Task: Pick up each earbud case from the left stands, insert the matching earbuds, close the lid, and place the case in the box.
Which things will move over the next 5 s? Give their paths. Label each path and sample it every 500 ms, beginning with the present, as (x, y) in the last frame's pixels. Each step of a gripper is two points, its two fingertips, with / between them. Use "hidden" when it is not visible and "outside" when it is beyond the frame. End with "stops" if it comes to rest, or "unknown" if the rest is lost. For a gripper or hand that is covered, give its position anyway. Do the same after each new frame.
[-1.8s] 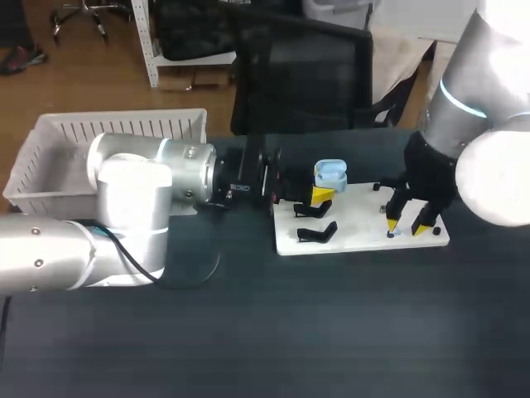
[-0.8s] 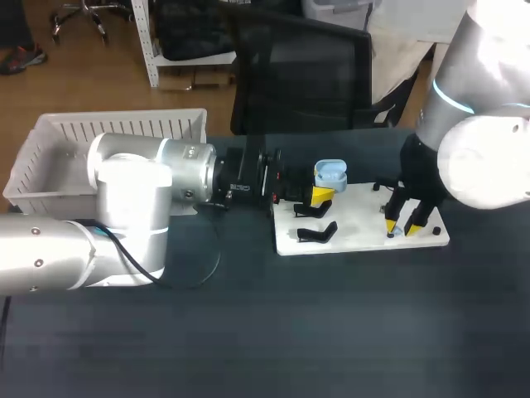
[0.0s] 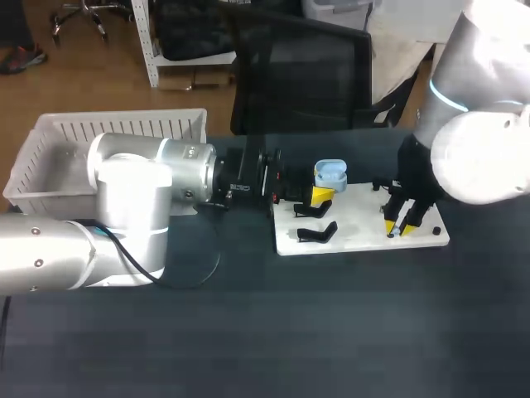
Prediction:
light blue earbud: (395, 231) (394, 222) (401, 203) (392, 186) (369, 178) (359, 174) (349, 171) (340, 169) (334, 169) (327, 168) (325, 170)
robot's right gripper: (392, 232)/(401, 234) (391, 227)/(400, 229) (402, 204)/(411, 206) (390, 186)/(399, 188) (368, 179)/(377, 180) (365, 171)/(375, 171) (346, 172)/(355, 169) (336, 173)/(344, 170) (327, 171)/(335, 168) (322, 170)/(330, 167) (322, 173)/(330, 170)

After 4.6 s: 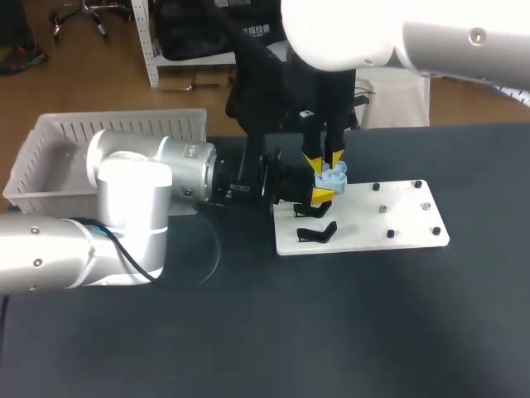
robot's right gripper: (322, 171)/(330, 168) (322, 173)/(330, 170) (323, 172)/(331, 169) (322, 172)/(330, 169) (321, 172)/(329, 169) (321, 176)/(329, 173) (315, 178)/(334, 171) (316, 151)/(367, 144) (342, 144)/(392, 147) (340, 167)/(389, 167) (340, 166)/(390, 166)

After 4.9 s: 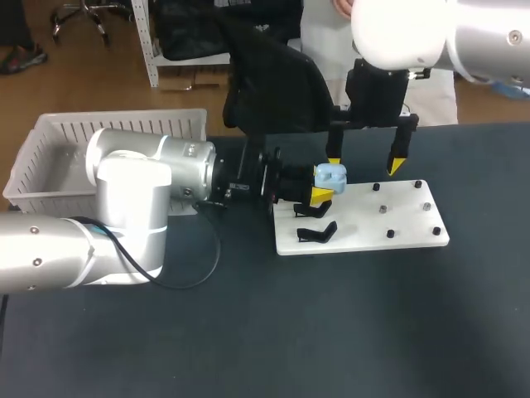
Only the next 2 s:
light blue earbud case: (330, 178) (330, 181) (305, 169) (228, 142) (170, 125)
robot's left gripper: (333, 181)/(332, 192) (333, 181)/(332, 192) (319, 172)/(318, 183) (224, 138)/(226, 148) (153, 126)/(157, 134)
robot's right gripper: (340, 173)/(390, 173) (338, 167)/(388, 169) (362, 128)/(414, 136) (384, 131)/(436, 144) (384, 131)/(436, 144)

